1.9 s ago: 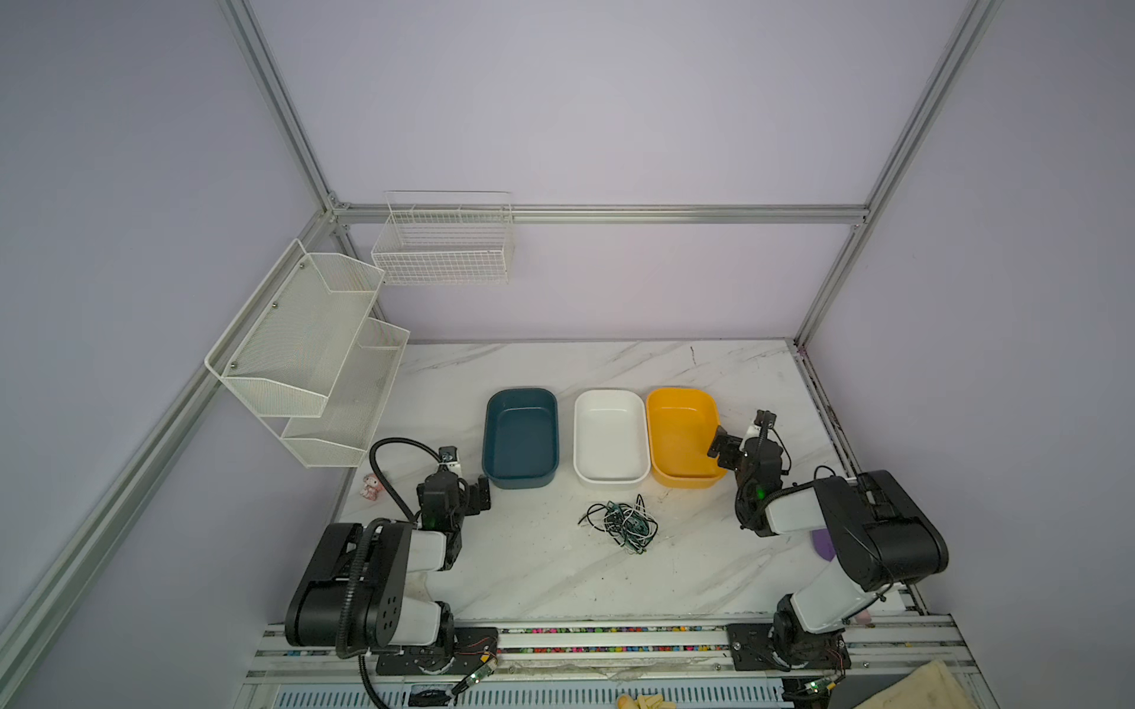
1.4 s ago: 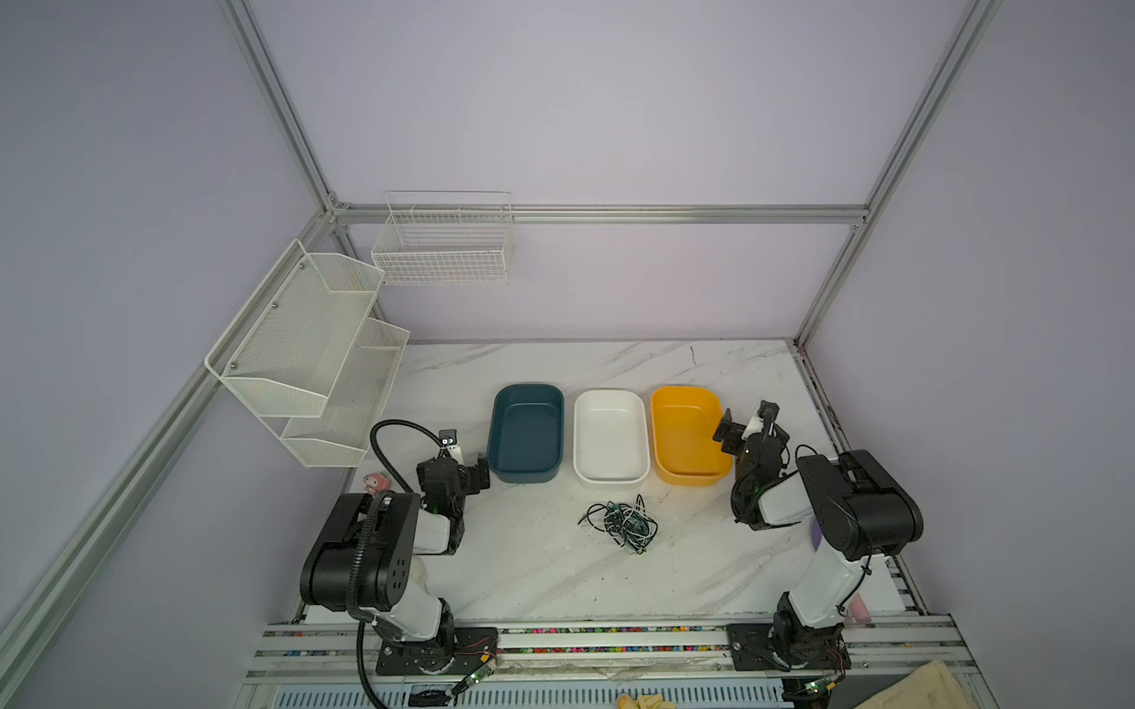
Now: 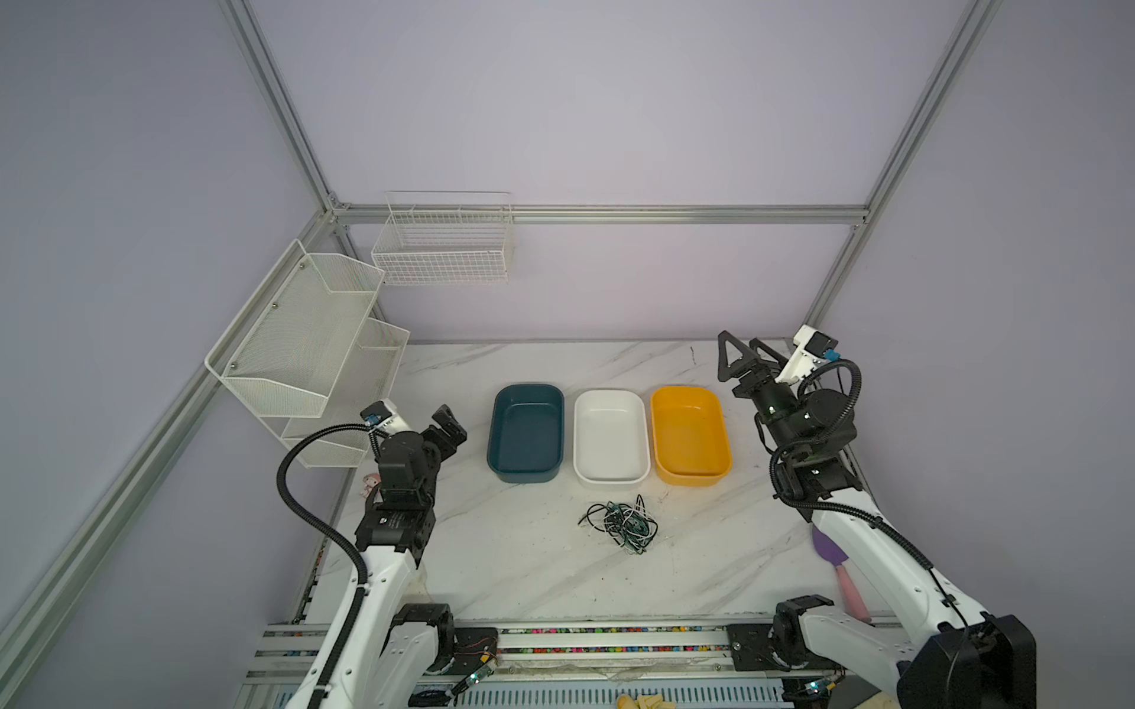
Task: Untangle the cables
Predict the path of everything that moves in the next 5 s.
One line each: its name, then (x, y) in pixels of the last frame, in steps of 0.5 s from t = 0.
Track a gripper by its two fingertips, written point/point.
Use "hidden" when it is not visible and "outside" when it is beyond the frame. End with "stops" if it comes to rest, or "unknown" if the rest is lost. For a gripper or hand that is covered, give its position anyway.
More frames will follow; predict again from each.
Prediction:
tangled green and black cables: (622, 523) (622, 523) (622, 523) (621, 523) (615, 524) (609, 526) (602, 529) (597, 534) (596, 535) (599, 531) (602, 525)
white cable: (624, 525) (624, 525) (624, 525) (623, 525) (617, 526) (610, 527) (604, 531) (599, 535) (598, 535) (600, 531) (604, 527)
robot's left gripper: (406, 435)/(447, 408) (453, 456)/(488, 434) (496, 488)/(534, 472) (510, 510)/(549, 495) (518, 522)/(557, 508) (531, 524)/(568, 511) (548, 527)/(580, 514) (563, 519)/(577, 512) (572, 517)/(574, 517) (573, 523)/(574, 522) (579, 524)/(580, 524)
robot's right gripper: (723, 334)/(752, 341) (636, 401)/(666, 402) (608, 491)/(638, 485) (620, 522)/(645, 518) (615, 526)/(632, 523) (611, 528)/(617, 526) (595, 526)/(599, 525) (592, 534)/(595, 532) (591, 534)/(595, 532) (595, 533)/(601, 531) (604, 528)/(615, 525)

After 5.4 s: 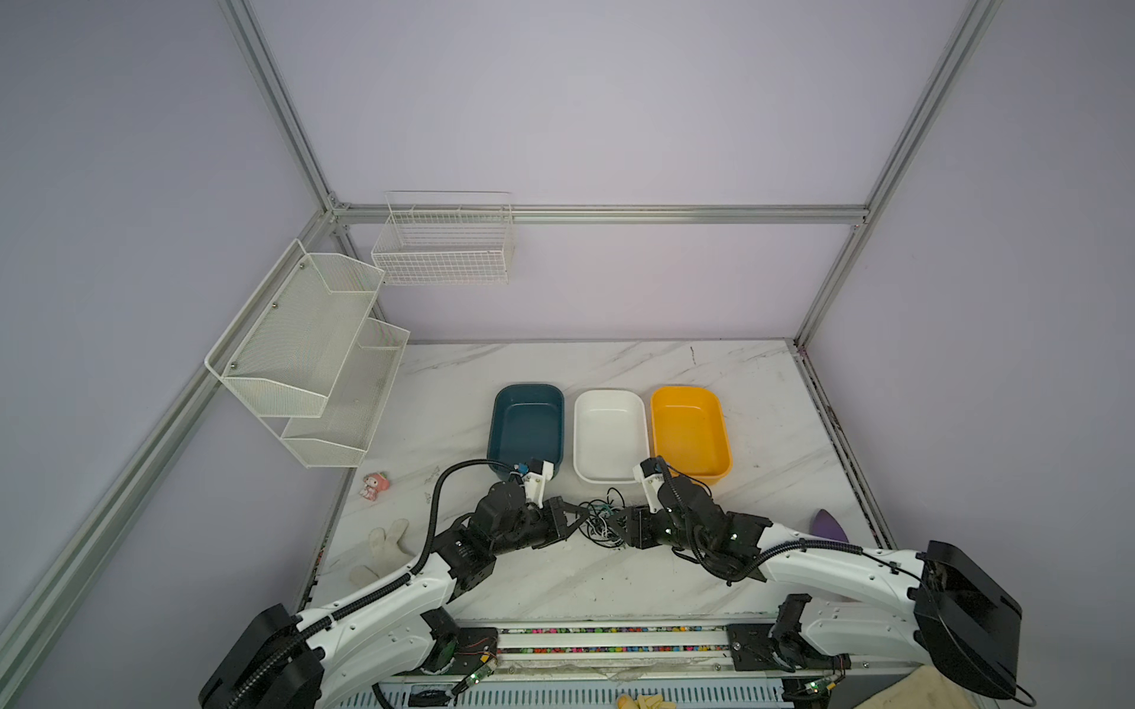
tangled green and black cables: (605, 521) (607, 523) (609, 524) (614, 523) (619, 522) (611, 518) (574, 520) (586, 517) (595, 513) (604, 504) (609, 507)
white cable: (607, 523) (608, 525) (611, 525) (616, 523) (622, 522) (616, 520) (577, 522) (588, 518) (597, 514) (605, 506) (610, 508)
black cable: (598, 519) (598, 521) (601, 523) (603, 521) (602, 519) (593, 510) (569, 509) (584, 500) (594, 495) (604, 485) (605, 482)
robot's left gripper: (588, 514)/(588, 514) (585, 517)/(586, 517) (589, 518)/(590, 517) (583, 519)/(585, 518) (576, 516)/(577, 516) (566, 501)/(567, 501) (560, 489)/(561, 489) (587, 479)/(588, 479) (600, 475)/(601, 474) (617, 458)/(618, 458) (605, 453)/(606, 453)
robot's right gripper: (610, 520)/(625, 518) (610, 519)/(626, 514) (611, 518)/(630, 512) (621, 518)/(643, 516) (631, 519)/(655, 516) (638, 514)/(667, 512) (651, 508)/(684, 512) (618, 499)/(640, 491) (602, 504)/(621, 491) (608, 507)/(621, 499) (621, 506)/(623, 505)

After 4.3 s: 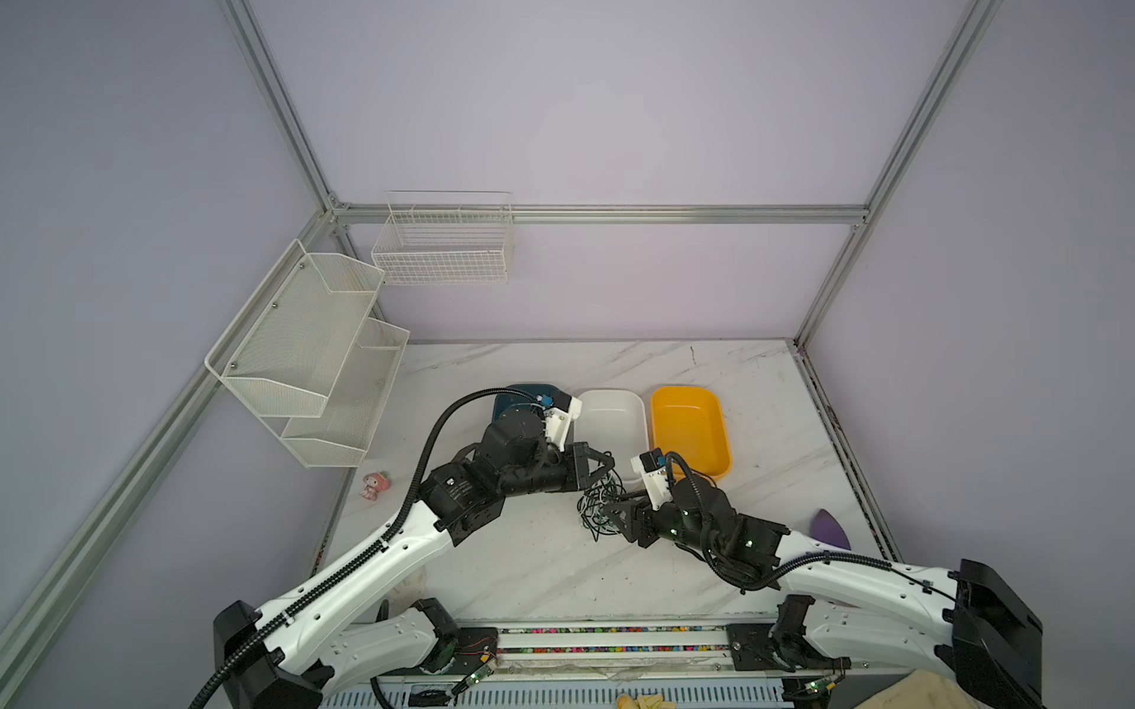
white cable: (605, 507) (607, 503) (616, 515) (617, 520) (605, 514) (610, 512) (612, 512) (612, 511) (616, 503) (628, 480) (653, 461)
black cable: (603, 487) (607, 482) (603, 482) (599, 477) (596, 461) (607, 467) (610, 471) (609, 473) (606, 478) (601, 486) (599, 498)
robot's left gripper: (612, 463)/(613, 462) (615, 457)/(617, 457) (589, 436)/(590, 436) (573, 423)/(574, 423) (582, 400)/(583, 400) (606, 412)/(607, 411) (609, 416)/(610, 416) (608, 416)/(609, 416) (604, 426)/(605, 426) (592, 439)/(608, 436) (596, 458)/(604, 456)
robot's right gripper: (604, 509)/(620, 499) (616, 504)/(620, 502) (632, 522)/(634, 522) (629, 524)/(631, 523) (629, 524)/(643, 521) (621, 506)/(636, 495) (608, 498)/(623, 485) (613, 504)/(628, 488) (603, 495)/(604, 494) (630, 488)/(631, 487) (646, 465)/(647, 464)

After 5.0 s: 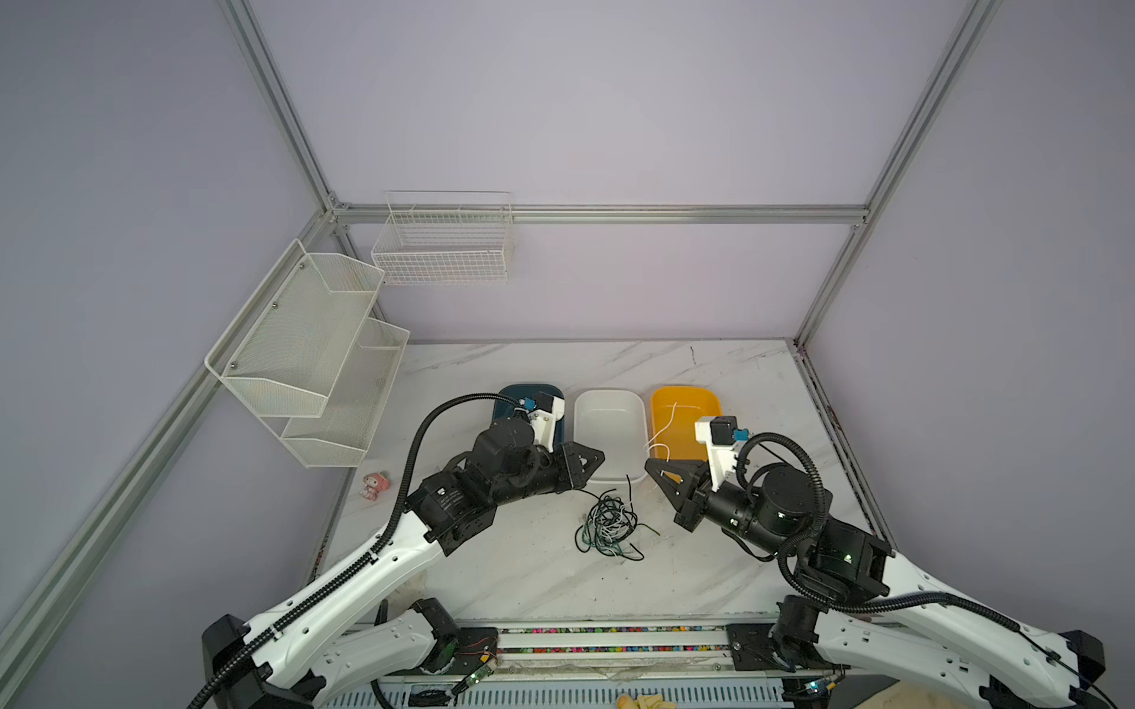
white cable: (653, 461) (672, 443) (615, 404) (563, 391) (533, 411) (526, 425) (524, 429) (523, 431) hidden hidden hidden
black cable: (599, 498) (599, 503) (594, 508) (589, 512) (587, 512) (587, 512) (587, 512) (587, 512) (591, 504) (594, 491) (586, 476)
robot's left gripper: (596, 458)/(604, 456) (598, 475)/(599, 474) (581, 488)/(582, 488) (564, 500)/(565, 500) (557, 498)/(559, 498) (556, 499)/(557, 499) (555, 498)/(556, 498) (555, 499)/(557, 498) (572, 471)/(573, 471) (594, 431)/(595, 430) (591, 390)/(592, 390)
robot's right gripper: (646, 465)/(647, 464) (653, 419)/(654, 418) (620, 374)/(622, 373) (538, 376)/(539, 375) (512, 404)/(513, 404) (522, 422)/(523, 422) (524, 424)/(534, 422) (559, 412)/(578, 406) (604, 493)/(622, 484) (595, 509)/(610, 503) (607, 520)/(624, 512)

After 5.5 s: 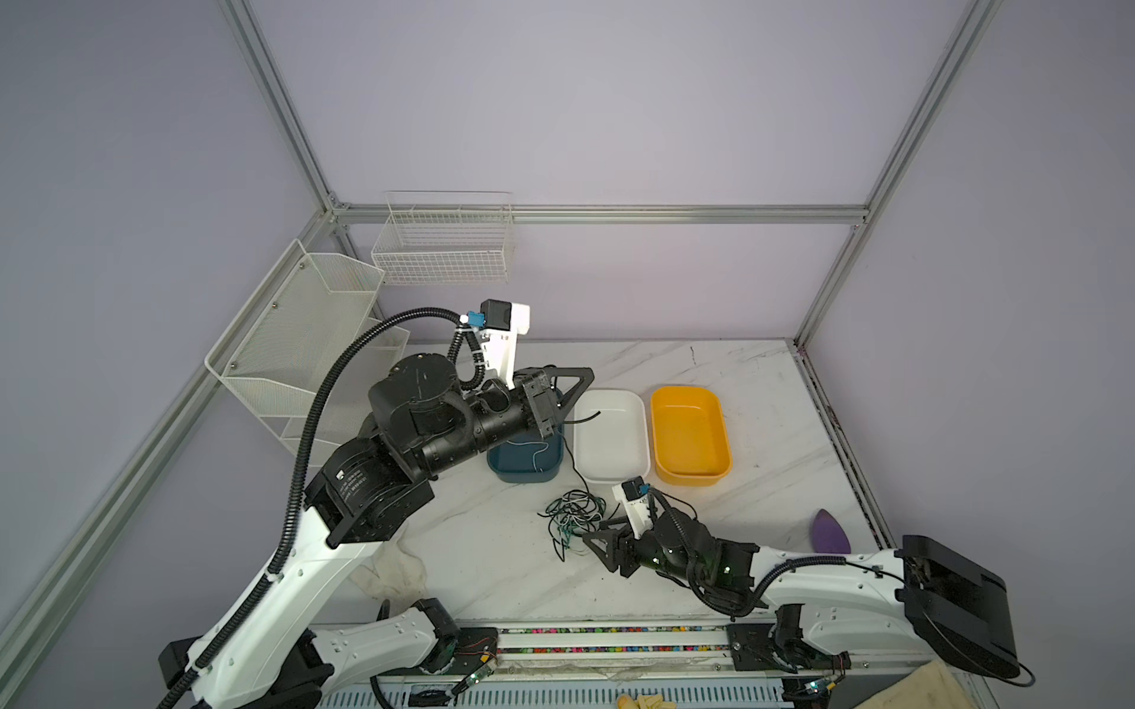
black cable: (578, 461) (578, 445) (618, 403) (639, 390) (633, 410) (613, 445) (613, 456) (614, 459) (612, 456) stops
robot's left gripper: (593, 374)/(595, 374) (588, 350)/(590, 350) (601, 289)/(603, 289) (657, 303)/(659, 304) (653, 324)/(654, 324) (642, 374)/(643, 374) (628, 419)/(629, 419) (620, 447)/(621, 447) (611, 441)/(625, 444) (604, 422)/(632, 429) (594, 411)/(627, 419)
robot's right gripper: (584, 538)/(600, 526) (578, 531)/(592, 522) (593, 531)/(607, 523) (648, 496)/(663, 489) (675, 488)/(692, 482) (667, 491)/(685, 484) (662, 493)/(680, 486) (659, 493)/(678, 486) (655, 495)/(674, 488) (650, 496)/(669, 489) (640, 499)/(660, 490)

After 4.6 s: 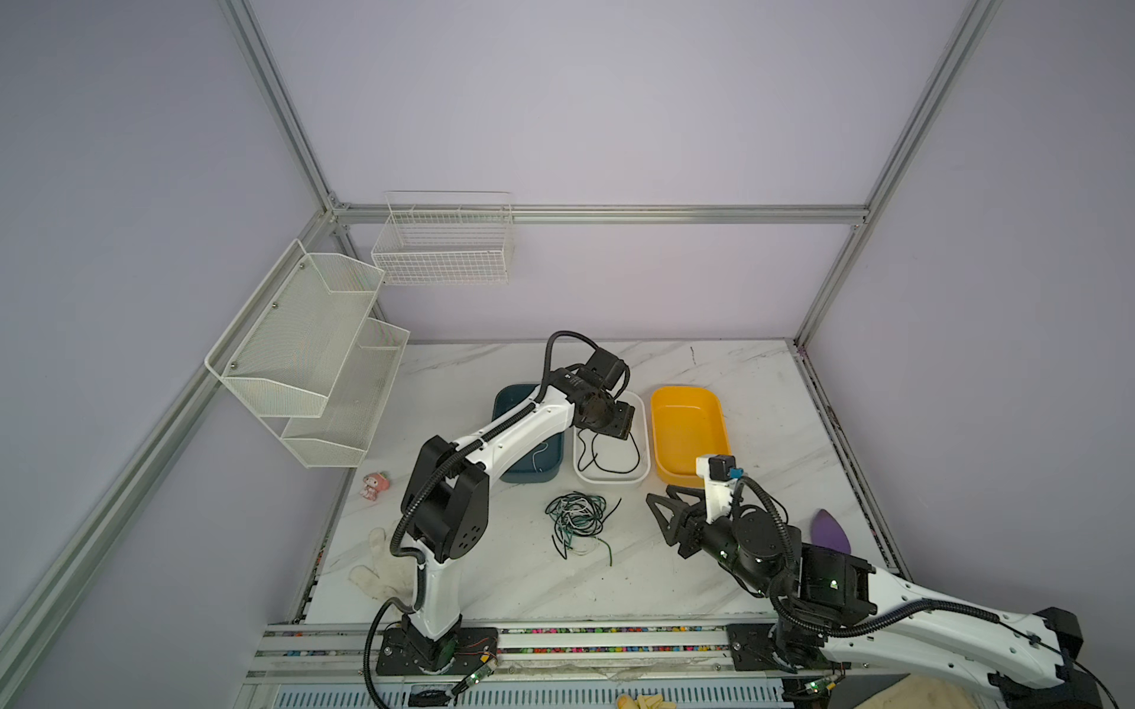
robot's left gripper: (602, 420)/(631, 428) (590, 401)/(625, 408) (538, 458)/(575, 461) (526, 508)/(559, 506) (532, 526)/(564, 521) (543, 527)/(573, 522) (553, 526)/(575, 521) (554, 530)/(572, 527) (556, 531)/(573, 527) (562, 531)/(573, 529) (561, 520)/(580, 520)
robot's right gripper: (647, 497)/(666, 489) (630, 504)/(649, 495) (591, 529)/(611, 518) (579, 523)/(597, 516) (590, 523)/(603, 518) (590, 515)/(601, 512) (592, 516)/(605, 511) (597, 510)/(599, 509) (600, 497)/(602, 496) (610, 493)/(612, 492) (618, 513)/(620, 512)

